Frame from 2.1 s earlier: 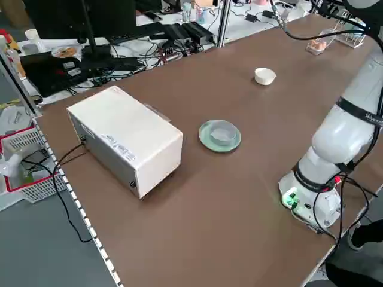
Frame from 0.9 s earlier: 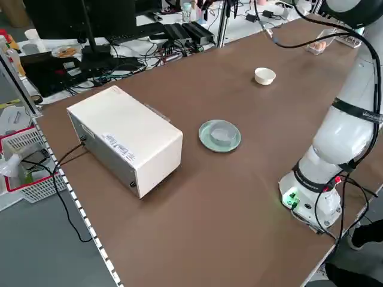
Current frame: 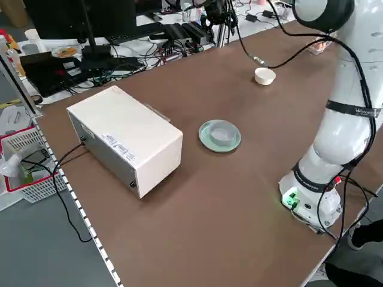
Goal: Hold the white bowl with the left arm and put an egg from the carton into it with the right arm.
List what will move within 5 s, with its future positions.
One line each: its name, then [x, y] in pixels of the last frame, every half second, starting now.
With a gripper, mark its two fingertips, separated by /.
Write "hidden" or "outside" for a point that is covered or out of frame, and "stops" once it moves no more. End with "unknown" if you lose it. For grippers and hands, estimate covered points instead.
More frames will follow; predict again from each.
left gripper: [205, 31]/[214, 35] [215, 48]/[224, 48] [225, 65]/[234, 60] [236, 72]/[244, 66] [245, 77]/[253, 70] [249, 79]/[256, 71] [253, 81]/[259, 71] [256, 82]/[262, 72] stops

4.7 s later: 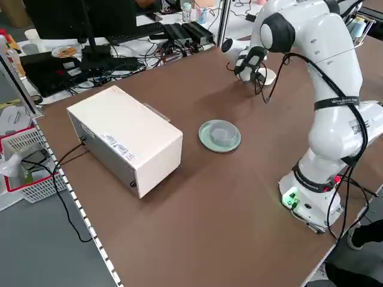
right gripper: [311, 42]/[318, 45] [311, 42]/[318, 46] [312, 42]/[318, 46] [312, 42]/[318, 46] [312, 41]/[318, 45] [312, 41]/[318, 44] [308, 36]/[314, 40] [300, 36]/[306, 40] [287, 43]/[293, 47] [279, 52]/[285, 55] [271, 60]/[277, 63]

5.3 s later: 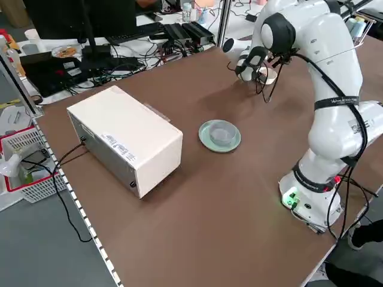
left gripper: [259, 83]/[264, 72] [258, 82]/[264, 71] [251, 78]/[258, 68] [241, 71]/[248, 63] [222, 56]/[229, 51] [210, 38]/[218, 36] [199, 19]/[209, 21] [198, 13]/[203, 13] [200, 12]/[204, 12] [203, 11]/[207, 11] [203, 12]/[207, 12]
right gripper: [266, 65]/[272, 68] [275, 47]/[282, 51] outside outside outside outside outside outside outside outside outside

